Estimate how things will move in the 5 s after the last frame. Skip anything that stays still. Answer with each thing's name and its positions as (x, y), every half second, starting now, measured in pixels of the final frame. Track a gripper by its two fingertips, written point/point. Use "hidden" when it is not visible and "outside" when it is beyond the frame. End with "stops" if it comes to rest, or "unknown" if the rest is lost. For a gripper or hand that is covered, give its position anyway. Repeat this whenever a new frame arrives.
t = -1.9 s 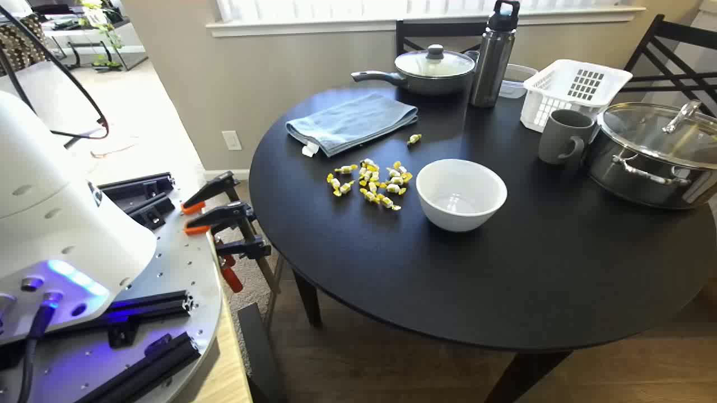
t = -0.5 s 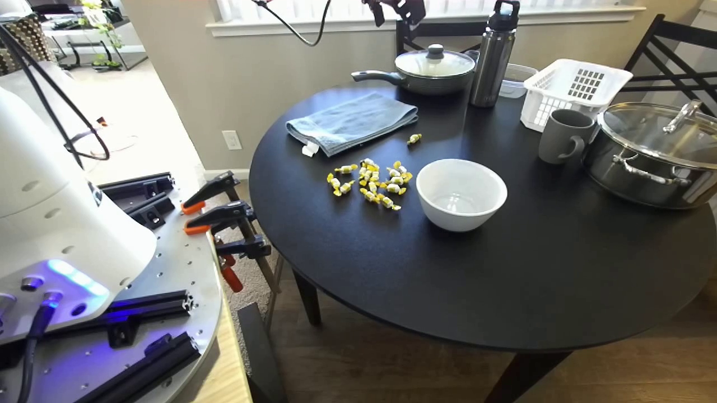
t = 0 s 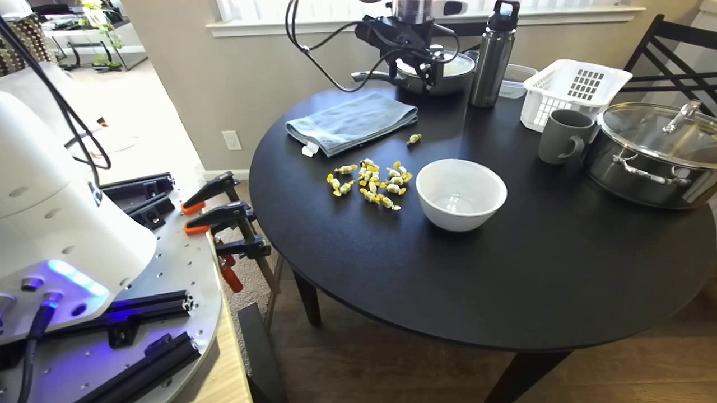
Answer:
yellow wrapped candy: (414, 139) (414, 139) (414, 139) (414, 139) (414, 139) (414, 139) (414, 139) (415, 137) (416, 135) (447, 116) (457, 127)
gripper: (424, 95)/(395, 80) (445, 111)/(413, 103) (441, 115)/(410, 107) (438, 124)/(409, 116) (441, 135)/(413, 124) (435, 136)/(408, 127) (432, 141)/(410, 133) (423, 142)/(414, 139) (418, 141)/(414, 139) (449, 119)/(444, 118) (481, 123)/(474, 124)

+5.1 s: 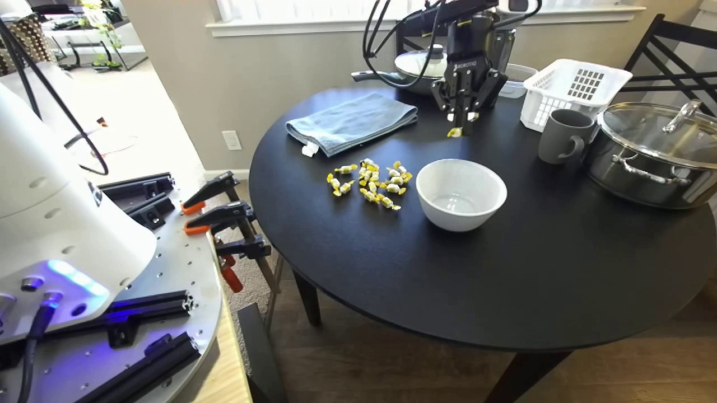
yellow wrapped candy: (457, 132) (439, 154) (442, 175) (457, 196) (462, 203) stops
gripper: (467, 136)/(459, 137) (435, 168)/(428, 167) (457, 160)/(449, 162) (468, 145)/(442, 152) (459, 110)/(424, 116) (455, 113)/(420, 118) (442, 96)/(407, 104) (409, 82)/(372, 94) (378, 127)/(342, 136) (377, 147)/(342, 156) (378, 155)/(344, 163)

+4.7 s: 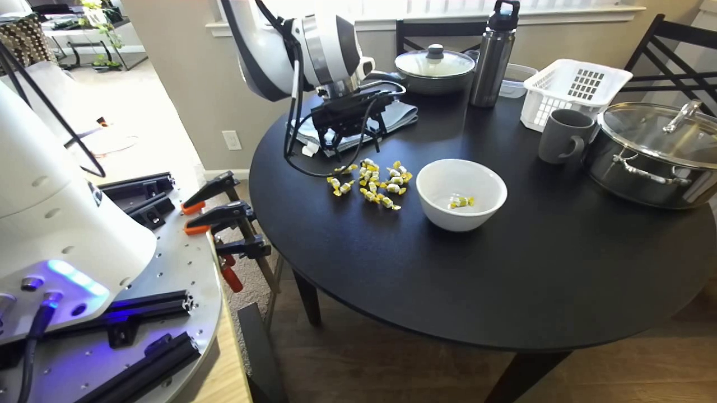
yellow wrapped candy: (369, 166) (369, 166) (369, 166) (368, 164) (366, 160) (387, 142) (438, 125) (458, 164) (455, 201) stops
gripper: (376, 152)/(342, 161) (381, 156)/(347, 164) (387, 167)/(354, 170) (381, 166)/(363, 167) (370, 156)/(368, 156) (384, 137)/(384, 138) (442, 122)/(441, 122) (469, 154)/(468, 154) (465, 143)/(446, 148) (416, 125)/(382, 132) (377, 171)/(343, 167)

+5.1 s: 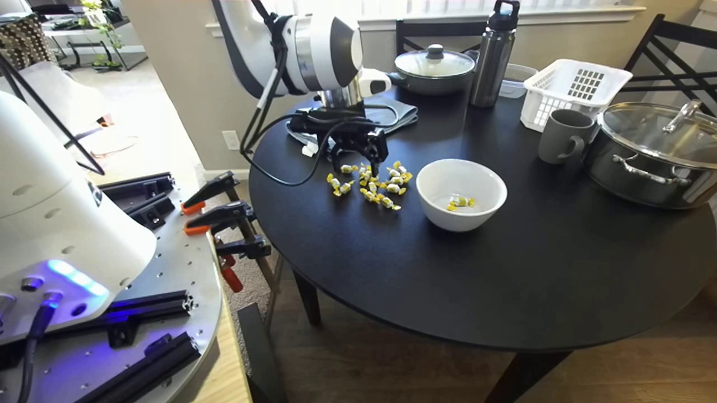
yellow wrapped candy: (346, 169) (346, 169) (349, 169) (354, 169) (360, 171) (365, 168) (379, 153) (407, 135) (440, 140) (454, 172) (438, 196)
yellow wrapped candy: (397, 180) (397, 180) (396, 179) (393, 176) (387, 172) (383, 170) stops
gripper: (375, 175)/(340, 171) (383, 176)/(349, 171) (389, 179)/(355, 174) (385, 180)/(360, 175) (373, 174)/(365, 172) (374, 168)/(370, 167) (384, 148)/(380, 148) (407, 127)/(403, 127) (457, 120)/(451, 120) (467, 130)/(448, 131) (421, 115)/(384, 119)

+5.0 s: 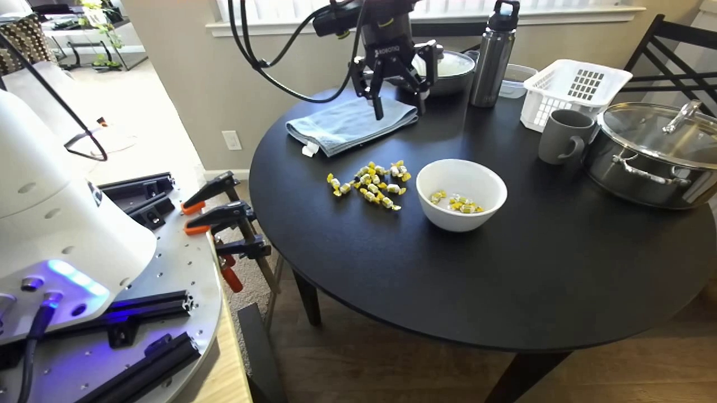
yellow wrapped candy: (381, 170) (381, 170) (381, 170) (379, 167) (377, 164) (375, 161) (374, 156) (377, 155) (387, 159) (394, 162) (396, 163)
gripper: (421, 115)/(384, 119) (391, 142)/(350, 145) (382, 172)/(343, 172) (388, 178)/(351, 178) (383, 181)/(358, 180) (375, 175)/(368, 175) (370, 171)/(370, 171) (374, 165)/(374, 165) (392, 152)/(380, 153) (395, 156)/(367, 158) (393, 167)/(365, 168)

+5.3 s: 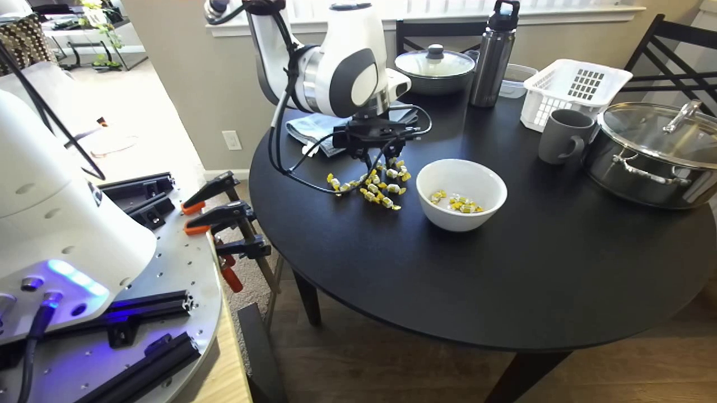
yellow wrapped candy: (380, 168) (395, 153) (410, 138) (424, 126) (435, 144) (446, 163) (454, 186) (456, 200) stops
gripper: (388, 168)/(370, 168) (382, 167)/(376, 168) (392, 156)/(386, 157) (433, 129)/(426, 130) (451, 162)/(442, 163) (447, 170)/(439, 171) (462, 165)/(439, 169) (440, 133)/(402, 139) (390, 161)/(355, 160) (384, 179)/(350, 173) (391, 179)/(358, 171)

